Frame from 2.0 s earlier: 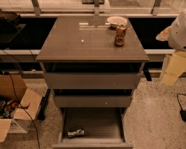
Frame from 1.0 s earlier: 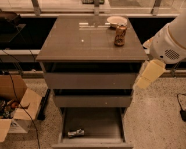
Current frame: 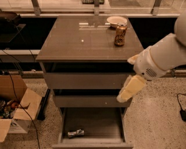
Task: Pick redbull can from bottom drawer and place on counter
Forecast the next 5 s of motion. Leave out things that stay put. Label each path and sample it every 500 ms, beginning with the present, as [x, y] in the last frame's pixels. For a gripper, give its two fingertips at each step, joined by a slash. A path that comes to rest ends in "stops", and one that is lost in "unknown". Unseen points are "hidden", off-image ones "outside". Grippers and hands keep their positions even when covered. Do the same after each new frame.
robot gripper: [128, 61]/[119, 100] [117, 73]/[108, 109] [110, 83]/[101, 115] [104, 91]/[96, 120] [98, 100]/[90, 127] [94, 106]/[88, 133] [91, 113]/[86, 136] [90, 113]/[86, 136] [90, 113]/[86, 135] [90, 113]/[87, 135] [89, 113]/[85, 136]

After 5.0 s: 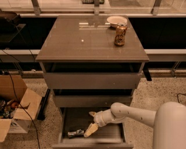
crushed silver Red Bull can: [76, 133] [76, 133] [76, 133] [76, 133] [76, 133] [76, 133] [76, 133] [75, 134] [75, 134] [77, 132] [82, 127]
robot gripper: [89, 113]/[85, 136] [89, 113]/[85, 136] [87, 114]/[83, 136] [85, 115]/[80, 137] [82, 118]/[78, 139] [80, 119]/[76, 140] [81, 118]/[76, 139] [79, 126]/[76, 136] [78, 130]/[77, 137] [80, 128]/[79, 135] [85, 123]/[84, 129]

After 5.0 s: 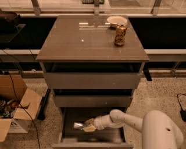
crushed silver Red Bull can: [82, 127] [89, 118] [94, 111] [94, 101] [94, 82] [94, 81] [94, 74] [90, 60] [87, 52] [84, 47] [82, 41]
robot gripper: [85, 123]/[84, 129] [91, 115]/[91, 122] [96, 107]/[96, 115] [97, 96]/[98, 105] [96, 76]/[98, 87] [96, 76]/[97, 86] [96, 68]/[98, 79] [92, 54]/[94, 64] [89, 46]/[92, 56] [86, 40]/[89, 50] [84, 35]/[87, 45]

